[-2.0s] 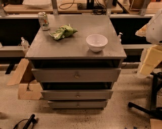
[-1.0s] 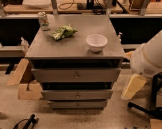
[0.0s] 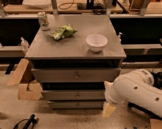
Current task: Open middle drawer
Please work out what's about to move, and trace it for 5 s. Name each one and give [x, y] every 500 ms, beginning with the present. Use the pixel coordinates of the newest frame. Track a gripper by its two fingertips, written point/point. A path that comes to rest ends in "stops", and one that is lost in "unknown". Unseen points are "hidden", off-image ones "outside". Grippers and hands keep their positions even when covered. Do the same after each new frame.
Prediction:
robot gripper: [105, 82]/[105, 117] [106, 80]/[104, 114] [100, 84]/[99, 118] [92, 91]/[93, 123] [88, 92]/[90, 122] [86, 92]/[89, 119] [85, 90]/[88, 116] [90, 86]/[92, 109] [90, 87]/[92, 107] [89, 90]/[90, 106] [88, 92]/[88, 105]

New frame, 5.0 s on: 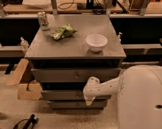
robot gripper: [88, 92]/[88, 105] [88, 95]/[89, 100] [88, 95]/[89, 99] [88, 95]/[89, 99] [89, 96]/[89, 100] [89, 96]/[89, 100] [89, 96]/[89, 101] [88, 92]/[89, 109] [89, 90]/[90, 113] [89, 90]/[89, 111] [88, 93]/[89, 107]

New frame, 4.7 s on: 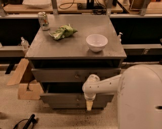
gray drawer with brass knob: [77, 93] [77, 94] [77, 94] [77, 95] [77, 96] [77, 96] [77, 96] [77, 97] [77, 98] stops
robot gripper: [89, 89]/[89, 110] [88, 94]/[89, 105] [88, 97]/[89, 103] [89, 98]/[89, 103] [89, 100]/[89, 104] [89, 100]/[90, 105] [90, 101]/[90, 105] [90, 102]/[90, 106] [90, 103]/[90, 108] [90, 104]/[91, 108] [91, 105]/[91, 110]

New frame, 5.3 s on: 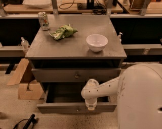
gray drawer with brass knob: [77, 99] [77, 99] [77, 100] [77, 101] [77, 102] [77, 103] [77, 105] [77, 106] [77, 107] [77, 107] [77, 108]
robot gripper: [91, 105]/[91, 110] [91, 106]/[91, 111] [91, 107]/[91, 111] [91, 110]/[92, 114] [91, 112]/[92, 117] [92, 114]/[92, 119] [92, 116]/[92, 121] [92, 118]/[92, 124] [92, 120]/[92, 125] [92, 121]/[92, 127] [92, 123]/[92, 128]

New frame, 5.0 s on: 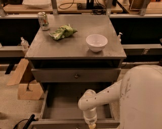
robot gripper: [92, 123]/[92, 128] [92, 122]/[92, 128] [91, 121]/[93, 128] [91, 118]/[93, 128] [90, 114]/[93, 128] [90, 109]/[94, 122] [91, 105]/[95, 115] [92, 107]/[95, 115] [93, 109]/[94, 114] [93, 110]/[93, 114] [92, 112]/[92, 115]

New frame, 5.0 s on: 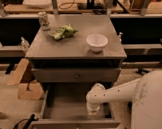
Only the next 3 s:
robot gripper: [92, 112]/[92, 115] [91, 113]/[91, 116] [92, 118]/[93, 120] [92, 118]/[93, 121] stops

